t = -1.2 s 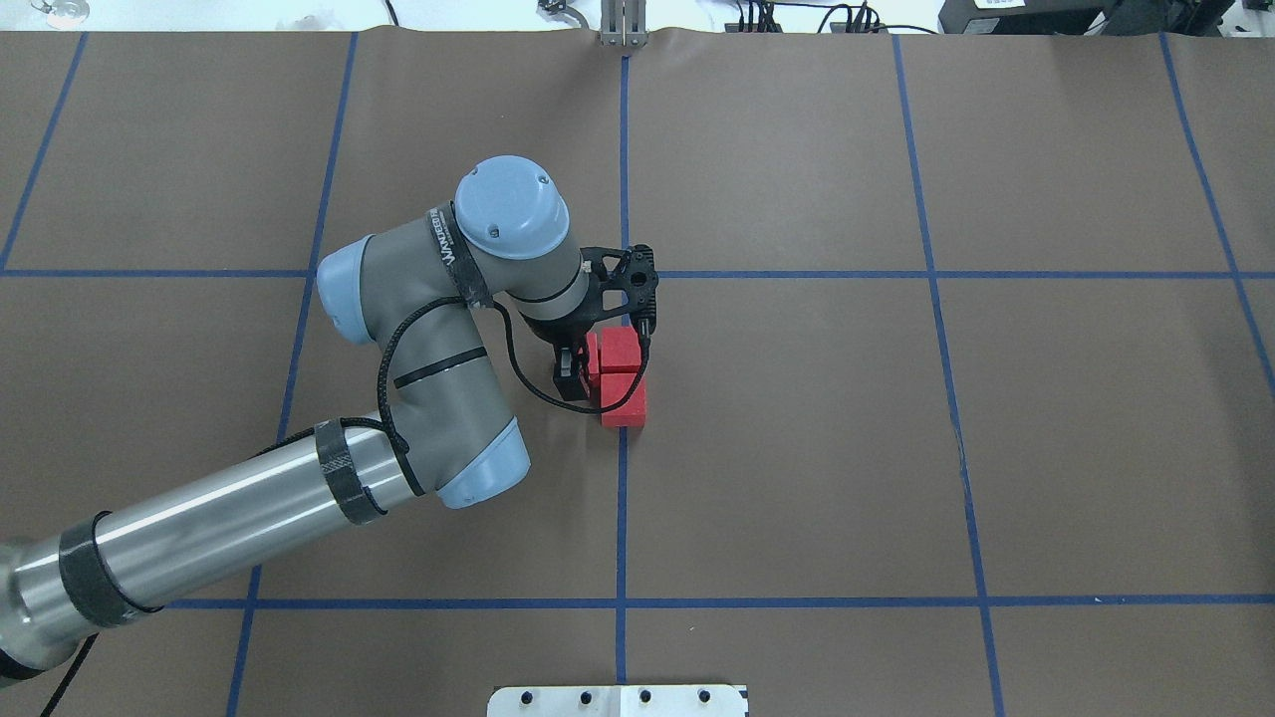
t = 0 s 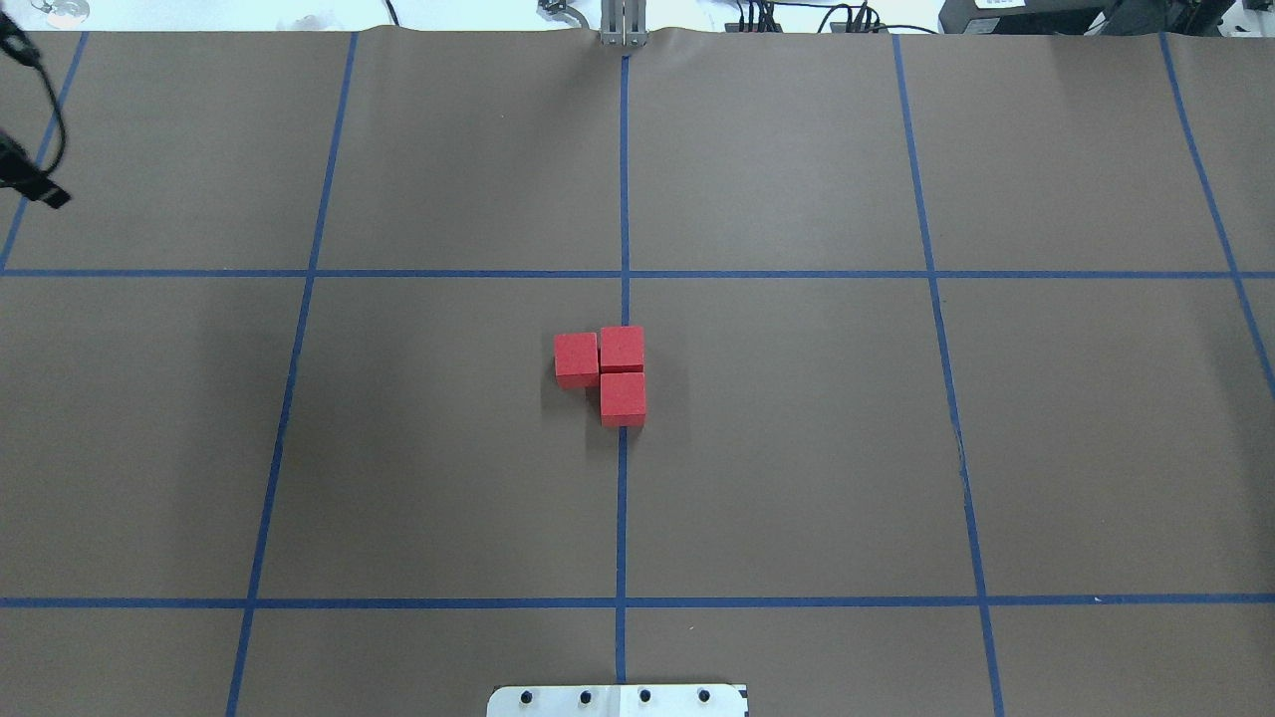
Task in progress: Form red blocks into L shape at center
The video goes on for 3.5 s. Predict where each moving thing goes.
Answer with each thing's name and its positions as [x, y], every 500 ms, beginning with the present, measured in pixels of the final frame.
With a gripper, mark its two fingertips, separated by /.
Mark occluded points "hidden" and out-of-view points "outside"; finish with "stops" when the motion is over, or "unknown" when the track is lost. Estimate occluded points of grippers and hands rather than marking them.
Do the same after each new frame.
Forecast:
robot's left gripper: [31, 162]/[75, 208] outside outside outside outside outside outside outside

